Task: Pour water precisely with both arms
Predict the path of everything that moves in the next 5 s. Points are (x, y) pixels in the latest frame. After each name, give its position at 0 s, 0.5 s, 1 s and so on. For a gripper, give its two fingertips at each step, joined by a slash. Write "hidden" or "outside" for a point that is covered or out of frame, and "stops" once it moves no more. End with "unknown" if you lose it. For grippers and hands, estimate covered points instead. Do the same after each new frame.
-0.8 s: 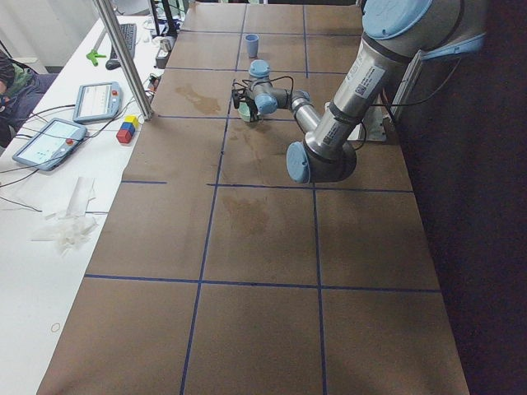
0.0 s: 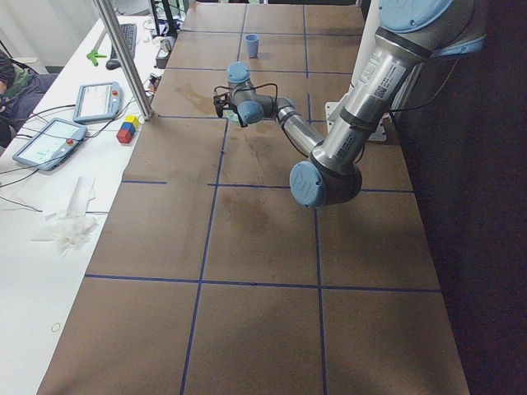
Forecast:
light green cup: (235, 114) (236, 149) (238, 184) (240, 213) hidden hidden hidden hidden (245, 230) stops
robot's left gripper: (243, 126)/(243, 126) (234, 152)/(234, 151) (230, 193)/(230, 193) (236, 224)/(237, 223) (236, 232)/(236, 231) (239, 236)/(239, 235) (242, 237)/(242, 236) (242, 239)/(243, 233) (239, 241)/(241, 227) (227, 255)/(233, 232) (219, 270)/(228, 244)

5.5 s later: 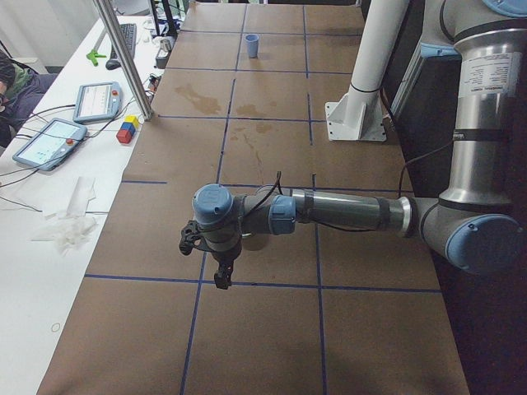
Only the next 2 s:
robot's left gripper: (228, 283)/(236, 254) (234, 286)/(242, 257) (241, 289)/(248, 260) stops

